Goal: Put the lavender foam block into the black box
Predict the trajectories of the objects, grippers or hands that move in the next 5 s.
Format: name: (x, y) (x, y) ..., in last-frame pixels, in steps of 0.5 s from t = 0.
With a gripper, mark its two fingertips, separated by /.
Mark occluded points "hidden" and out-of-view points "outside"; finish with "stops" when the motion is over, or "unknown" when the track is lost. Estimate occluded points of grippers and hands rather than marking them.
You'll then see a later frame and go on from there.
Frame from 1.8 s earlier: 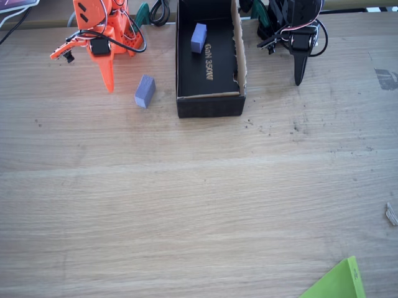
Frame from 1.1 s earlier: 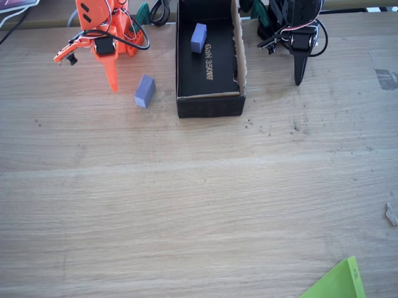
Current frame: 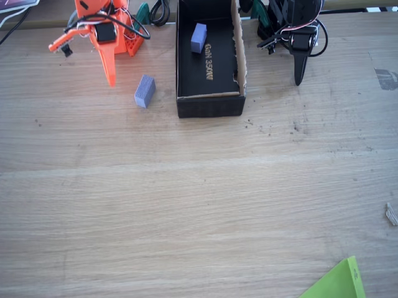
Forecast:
left gripper: (113, 84)/(113, 86) (108, 82)/(108, 85) (101, 86)/(101, 88) (108, 87)/(109, 89) (136, 78)/(138, 79) (150, 76)/(153, 76) (150, 72)/(153, 72) (146, 67)/(149, 68) (142, 62)/(146, 63) (142, 67)/(146, 67) (142, 71)/(146, 71)

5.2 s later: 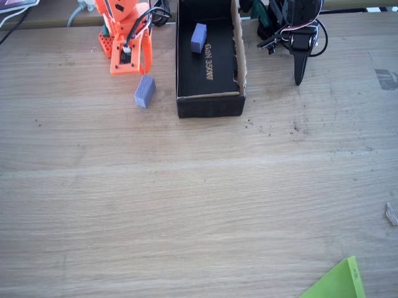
left gripper: (142, 73)/(146, 73) (144, 70)/(146, 70) (141, 61)/(144, 61) (141, 63)/(144, 63) (142, 73)/(145, 73) (147, 77)/(150, 77) (142, 80)/(163, 83) (137, 85)/(155, 92) (138, 86)/(155, 91) (137, 88)/(151, 96) (136, 89)/(150, 99)

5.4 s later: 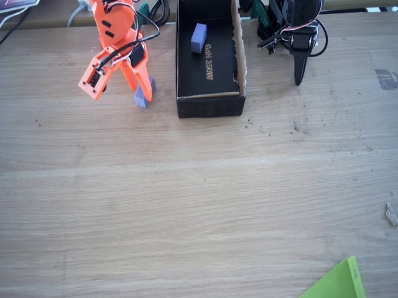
left gripper: (135, 90)/(150, 101) (138, 91)/(155, 99) (139, 79)/(157, 83) (137, 71)/(155, 73) (137, 70)/(155, 71) (138, 72)/(155, 72) (138, 73)/(156, 74) (137, 75)/(158, 77) (136, 76)/(159, 79) (137, 78)/(159, 81) (138, 81)/(160, 84)

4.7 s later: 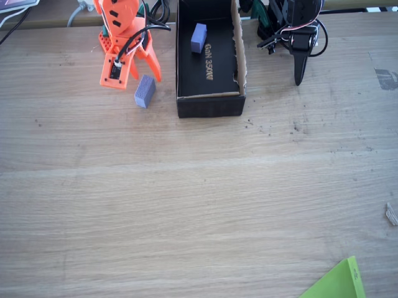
lavender foam block: (145, 91) (145, 91) (145, 91) (145, 91) (140, 89) (138, 81) (136, 72) (135, 51) (149, 40) (182, 38) (198, 61)
left gripper: (137, 79)/(159, 82) (139, 83)/(160, 86) (137, 84)/(156, 88) (137, 86)/(155, 91) (134, 84)/(146, 90) (132, 76)/(144, 81) (129, 67)/(142, 73) (127, 47)/(142, 51) (141, 36)/(157, 36) (175, 39)/(189, 31) (194, 43)/(212, 26)

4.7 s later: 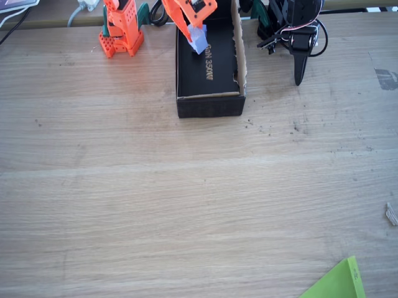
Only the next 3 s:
lavender foam block: (197, 39) (198, 76) (193, 81) stops
left gripper: (191, 42)/(203, 31) (195, 43)/(218, 22) (166, 61)/(172, 61) (135, 75)/(137, 76) (111, 87)/(111, 89) (110, 84)/(110, 87) (113, 89)/(113, 92)

